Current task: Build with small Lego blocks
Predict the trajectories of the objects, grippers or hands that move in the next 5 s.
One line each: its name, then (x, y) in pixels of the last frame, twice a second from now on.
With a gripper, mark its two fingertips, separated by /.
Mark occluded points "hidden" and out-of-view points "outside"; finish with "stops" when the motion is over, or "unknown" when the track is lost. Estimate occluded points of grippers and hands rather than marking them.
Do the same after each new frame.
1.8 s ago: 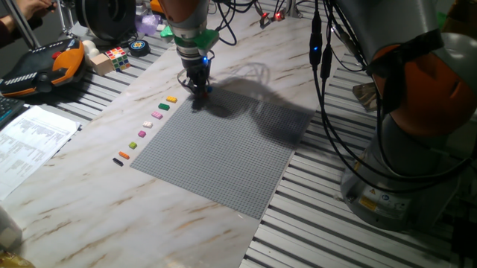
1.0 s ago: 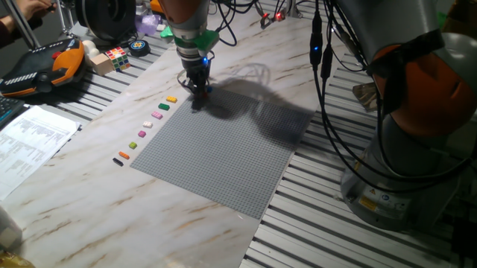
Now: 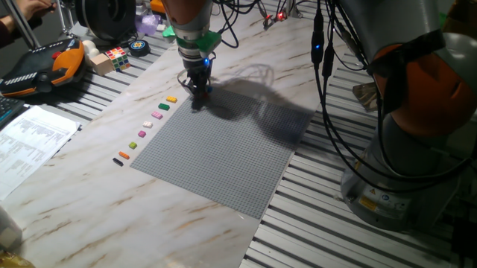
gripper: (199, 99)/(204, 94) (199, 99)/(204, 94) (198, 98)/(204, 91) (198, 95)/(203, 89) (201, 92)/(201, 92) (200, 93)/(200, 93) (200, 94)/(200, 94) (200, 95)/(200, 95) (200, 92)/(200, 92) (192, 92)/(192, 92) (184, 96)/(184, 96)

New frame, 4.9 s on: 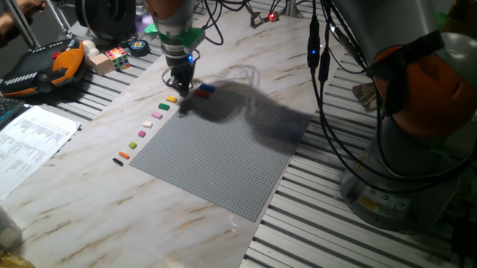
gripper: (186, 95)/(186, 95) (181, 96)/(181, 96) (182, 96)/(182, 96) (182, 96)/(182, 96) (182, 96)/(182, 96) (174, 99)/(179, 92) (171, 102)/(177, 95) (171, 103)/(176, 97) (171, 104)/(175, 99) (172, 103)/(174, 100) (175, 98)/(178, 95)

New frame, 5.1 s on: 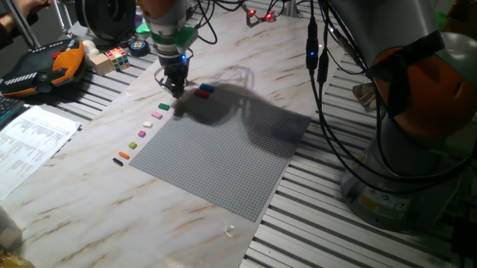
yellow Lego brick: (178, 94) (188, 93) (192, 97) (193, 98) stops
gripper: (177, 97)/(180, 94) (187, 95)/(189, 92) (192, 99)/(194, 96) (193, 100)/(195, 97) stops

